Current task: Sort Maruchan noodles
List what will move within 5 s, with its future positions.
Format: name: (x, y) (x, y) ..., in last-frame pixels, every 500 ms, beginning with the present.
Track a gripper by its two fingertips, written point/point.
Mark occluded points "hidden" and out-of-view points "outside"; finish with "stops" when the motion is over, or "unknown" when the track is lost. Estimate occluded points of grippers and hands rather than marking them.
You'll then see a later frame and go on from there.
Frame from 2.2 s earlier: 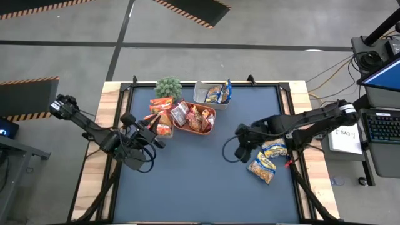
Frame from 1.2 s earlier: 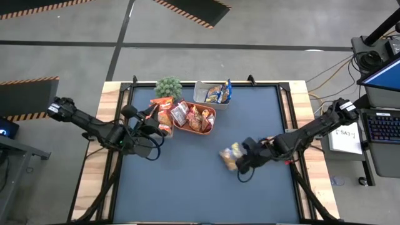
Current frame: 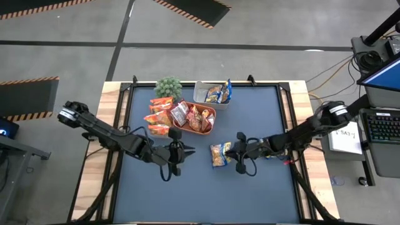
robot's left gripper: (195, 149)/(195, 150) (198, 152)/(198, 154) (209, 152)/(209, 154) (213, 153)/(213, 155) (215, 155)/(215, 157) (213, 154)/(213, 156) stops
robot's right gripper: (224, 155)/(224, 154) (223, 160)/(223, 159) (237, 157)/(237, 156) (237, 158)/(240, 155) (231, 158)/(236, 152) (227, 155)/(232, 149) (223, 155)/(227, 150) (221, 156)/(224, 150) (217, 153)/(220, 149) stops

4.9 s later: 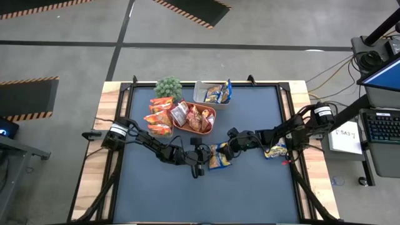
blue and yellow noodle packet: (219, 156) (219, 156) (219, 156) (220, 156) (218, 148) (214, 136) (214, 122) (224, 125) (233, 128) (226, 133) (223, 135)
robot's left gripper: (212, 153)/(212, 155) (212, 153)/(212, 155) (212, 153)/(212, 155) (209, 150)/(209, 152) (200, 143)/(200, 145) (187, 123)/(188, 125) (183, 122)/(183, 124) (176, 120)/(177, 122) (178, 121)/(178, 123) (178, 120)/(178, 122) (181, 127)/(181, 129)
robot's right gripper: (216, 150)/(219, 146) (216, 151)/(219, 147) (217, 150)/(218, 148) (217, 150)/(218, 148) (218, 147)/(218, 144) (210, 128)/(211, 125) (209, 97)/(212, 95) (210, 102)/(213, 99) (235, 119)/(238, 118) (231, 133)/(233, 131) (225, 156)/(225, 153)

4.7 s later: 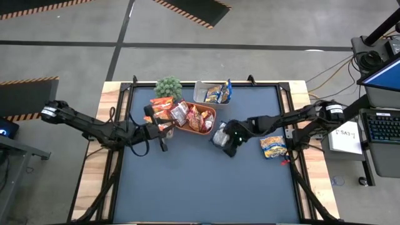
blue and yellow noodle packet: (223, 135) (223, 136) (223, 136) (222, 139) (221, 142) (214, 149) (211, 153) stops
robot's left gripper: (178, 120)/(178, 121) (186, 143)/(186, 144) (196, 151)/(196, 153) (199, 152)/(199, 154) (199, 152)/(199, 154) (199, 152)/(199, 153) (200, 154)/(200, 156) stops
robot's right gripper: (224, 148)/(225, 145) (226, 143)/(227, 140) (233, 125)/(236, 122) (229, 137)/(229, 136) (231, 130)/(232, 130) (223, 140)/(224, 140) (224, 145)/(224, 144) (224, 148)/(226, 145) (219, 147)/(224, 141) (217, 146)/(224, 140) (208, 153)/(212, 148)

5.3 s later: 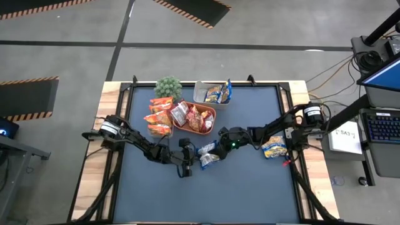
blue and yellow noodle packet: (209, 154) (210, 152) (210, 150) (210, 148) (208, 120) (204, 91) hidden hidden hidden hidden (204, 91)
robot's left gripper: (200, 156)/(201, 158) (200, 156)/(201, 157) (196, 153)/(196, 155) (191, 149)/(191, 151) (182, 130)/(182, 132) (176, 119)/(177, 121) stops
robot's right gripper: (208, 153)/(211, 148) (209, 151)/(210, 149) (209, 149)/(210, 148) (211, 146)/(211, 145) (211, 122)/(211, 119) (209, 89)/(208, 88) (215, 87)/(215, 87) (215, 93)/(214, 93) (216, 94)/(216, 94) (213, 95)/(210, 95) (213, 84)/(210, 81)

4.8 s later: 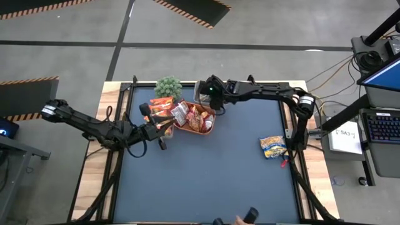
blue and yellow noodle packet: (274, 147) (274, 147) (274, 147) (274, 147) (274, 147) (274, 147) (263, 147) (238, 148) (217, 149) (205, 150) (205, 150)
robot's left gripper: (175, 117)/(176, 119) (175, 117)/(176, 119) (175, 116)/(176, 118) (175, 116)/(176, 118) (175, 116)/(176, 118) (175, 116)/(176, 118) (175, 116)/(176, 118) (175, 116)/(176, 118) (184, 134)/(184, 136) (191, 152)/(191, 154) (188, 155)/(188, 157)
robot's right gripper: (212, 90)/(208, 89) (224, 83)/(225, 79) (237, 134)/(239, 131) (260, 148)/(261, 147) (260, 150)/(265, 146) (262, 150)/(265, 147) (254, 147)/(254, 147) (207, 153)/(207, 153) (221, 163)/(221, 163) (225, 157)/(225, 157) (219, 146)/(219, 146)

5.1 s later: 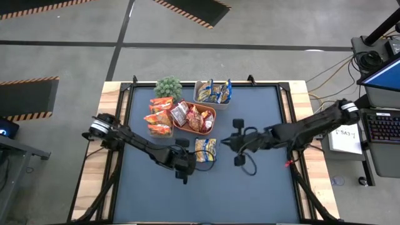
blue and yellow noodle packet: (205, 150) (208, 149) (212, 148) (215, 148) (216, 148) (217, 148) (217, 148) (215, 147) (213, 147) stops
robot's left gripper: (189, 156)/(189, 158) (208, 159)/(208, 161) (207, 151)/(207, 153) (205, 142)/(205, 144) (211, 154)/(211, 156) (209, 151)/(209, 152) (206, 152)/(206, 154) (205, 153)/(205, 154) (205, 153)/(205, 154) (205, 153)/(205, 154) (196, 140)/(196, 142)
robot's right gripper: (221, 142)/(221, 142) (228, 134)/(228, 134) (228, 133)/(228, 133) (228, 133)/(228, 133) (228, 132)/(228, 132) (229, 138)/(229, 137) (229, 147)/(236, 142) (219, 149)/(226, 144) (212, 150)/(217, 146) (214, 150)/(215, 148) (215, 147)/(216, 145)

